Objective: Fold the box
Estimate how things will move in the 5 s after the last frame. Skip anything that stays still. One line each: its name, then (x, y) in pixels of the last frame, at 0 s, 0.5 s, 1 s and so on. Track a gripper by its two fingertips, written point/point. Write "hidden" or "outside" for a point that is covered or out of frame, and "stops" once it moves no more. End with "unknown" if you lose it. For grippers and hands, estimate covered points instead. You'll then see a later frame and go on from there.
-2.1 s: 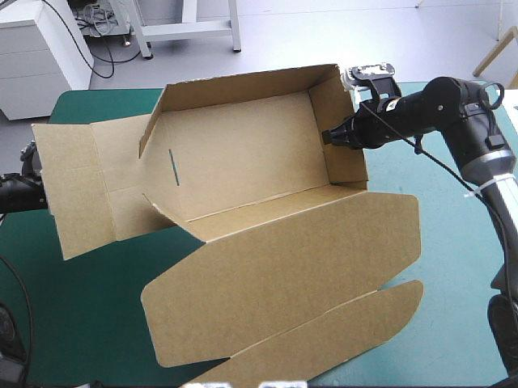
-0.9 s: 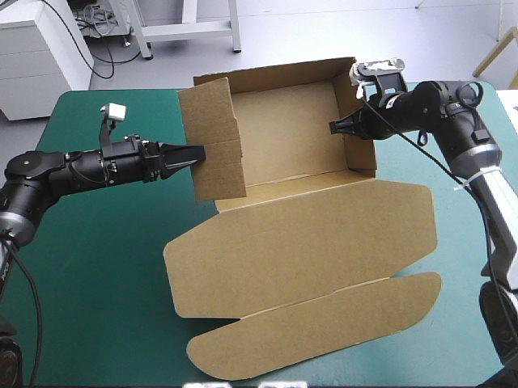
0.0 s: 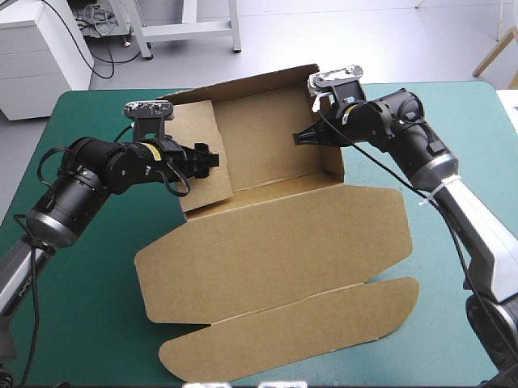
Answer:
brown cardboard box: (269, 227) (260, 228) (261, 229) (266, 241) (272, 253) (274, 261) (268, 254) (267, 250) stops
left gripper: (217, 158)/(206, 149) (204, 158)/(195, 146) (174, 158)/(165, 156) (189, 165)/(181, 164) (205, 172)/(198, 172) (215, 177)/(209, 177) (216, 174)/(197, 172) (223, 160)/(189, 157) (195, 115)/(162, 112) (125, 160)/(107, 130) (110, 228)/(92, 188)
right gripper: (319, 137)/(326, 136) (308, 139)/(315, 137) (309, 139)/(316, 138) (319, 154)/(326, 153) (330, 169)/(337, 168) (337, 179)/(343, 179) (324, 179)/(345, 177) (311, 171)/(349, 167) (314, 151)/(352, 146) (319, 171)/(356, 165) (311, 171)/(350, 166)

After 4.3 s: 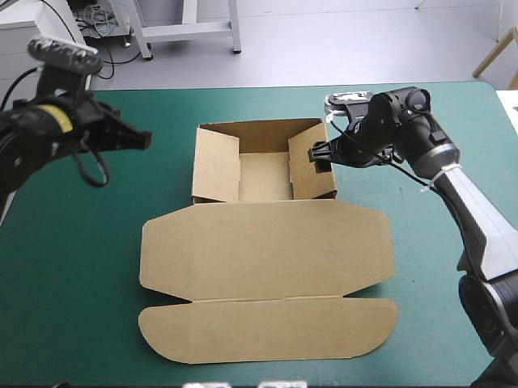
brown cardboard box: (267, 250) (267, 250) (267, 250) (272, 246) (294, 228) (319, 210) (420, 196) (464, 207) (475, 214) (480, 215) (480, 215)
left gripper: (129, 139)/(112, 112) (114, 207)/(97, 170) (99, 274)/(81, 229) (87, 326)/(69, 274) (86, 324)/(66, 273) (85, 323)/(64, 272) (85, 323)/(64, 272) (82, 320)/(60, 270) (81, 318)/(57, 268) (80, 318)/(55, 268) (74, 324)/(48, 275)
right gripper: (321, 171)/(358, 165) (314, 171)/(352, 166) (306, 171)/(345, 167) (307, 166)/(344, 163) (335, 143)/(357, 141) (367, 121)/(374, 120) (487, 118)/(494, 118) (516, 154)/(516, 155) outside outside (432, 172)/(461, 154)

